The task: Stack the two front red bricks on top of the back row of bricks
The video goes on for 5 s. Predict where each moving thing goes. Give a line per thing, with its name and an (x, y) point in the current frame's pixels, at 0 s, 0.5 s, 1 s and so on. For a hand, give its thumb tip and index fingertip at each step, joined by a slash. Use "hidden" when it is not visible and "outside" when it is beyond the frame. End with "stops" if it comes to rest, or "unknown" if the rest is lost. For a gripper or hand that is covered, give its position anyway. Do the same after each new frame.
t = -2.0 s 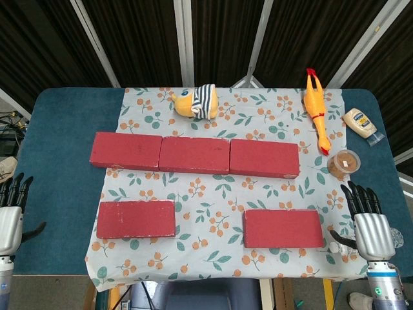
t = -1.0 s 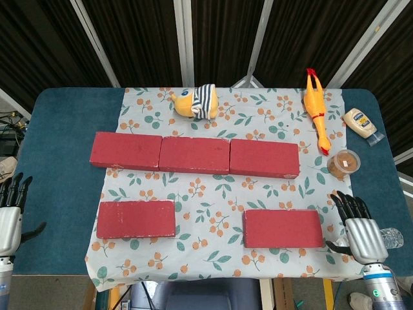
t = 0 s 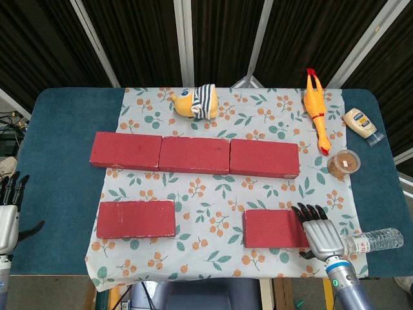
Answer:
red brick: (283, 229) (283, 229) (283, 228) (282, 222) (280, 208) (268, 163) (243, 141) (230, 146) (233, 149) (235, 151) (237, 152)
left robot hand: (43, 222)/(28, 176) (41, 221)/(26, 175) (41, 220)/(26, 175) (41, 220)/(25, 174) (41, 220)/(24, 174) (37, 217)/(19, 172) (34, 213)/(15, 169) stops
right robot hand: (300, 253)/(292, 207) (288, 250)/(280, 204) (285, 248)/(277, 203) (283, 243)/(274, 198) (282, 229)/(272, 185) (267, 185)/(262, 140) (242, 161)/(239, 117) (229, 165)/(225, 124) (233, 168)/(228, 126) (236, 169)/(230, 128) (237, 170)/(232, 130)

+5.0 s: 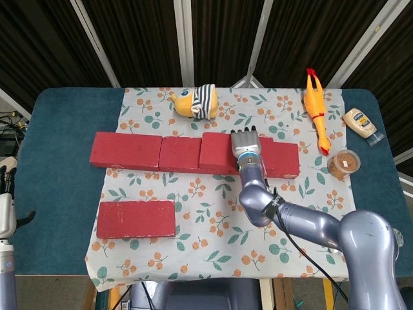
left robot hand: (35, 211)/(16, 168) (34, 211)/(15, 168) (34, 211)/(14, 168) (34, 211)/(14, 168) (33, 211)/(14, 168) (33, 211)/(14, 168) (35, 211)/(16, 168) (38, 212)/(21, 168) (55, 221)/(42, 176) (67, 228)/(61, 182) (85, 227)/(83, 182)
right robot hand: (237, 170)/(232, 130) (237, 169)/(232, 130) (237, 170)/(231, 130) (237, 170)/(231, 130) (237, 169)/(231, 130) (236, 169)/(230, 129) (243, 171)/(237, 128) (259, 173)/(252, 125) (310, 195)/(318, 142) (344, 231)/(361, 181) (342, 240)/(357, 192)

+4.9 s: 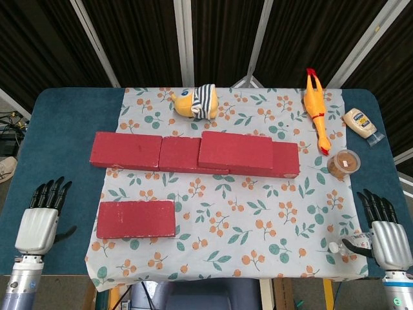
red brick: (136, 219) (136, 219) (136, 219) (136, 219) (136, 218) (136, 217) (135, 215) (135, 204) (138, 174) (138, 141) (146, 136)
left robot hand: (75, 227)/(71, 181) (110, 228)/(116, 183) (123, 236)/(136, 192) (133, 240)/(146, 197) (138, 239)/(151, 197) (137, 237)/(149, 195) (135, 235)/(146, 194) (135, 224)/(147, 183) (136, 193)/(151, 153) (137, 160)/(154, 121) (144, 155)/(161, 117)
right robot hand: (343, 240)/(357, 192) (342, 240)/(356, 192) (343, 240)/(359, 192) (346, 239)/(361, 192) (348, 239)/(363, 191) (348, 238)/(365, 191) (348, 238)/(366, 191) (348, 237)/(365, 191) (349, 235)/(366, 189) (352, 232)/(371, 188) (353, 231)/(372, 187)

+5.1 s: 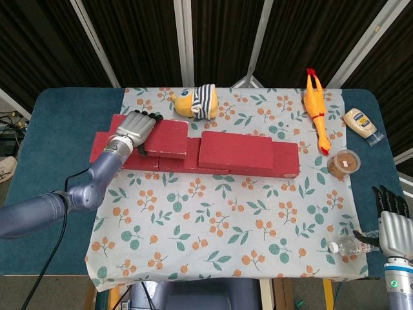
red brick: (148, 136) (154, 142) (160, 143) (161, 145) (162, 145) (165, 146) stops
left robot hand: (146, 155)/(163, 117) (151, 159)/(168, 122) (156, 160)/(173, 124) (157, 162)/(175, 126) (159, 162)/(176, 127) (161, 163)/(178, 127) stops

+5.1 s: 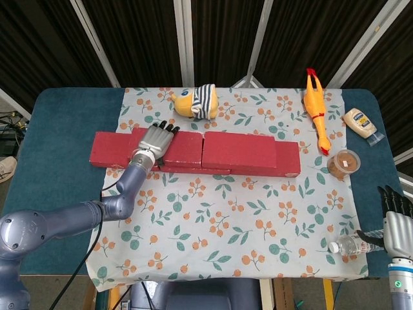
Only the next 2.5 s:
left robot hand: (162, 165)/(179, 127) (161, 166)/(177, 127) (161, 166)/(178, 126) (163, 163)/(179, 124) (145, 167)/(157, 125) (99, 186)/(101, 140)

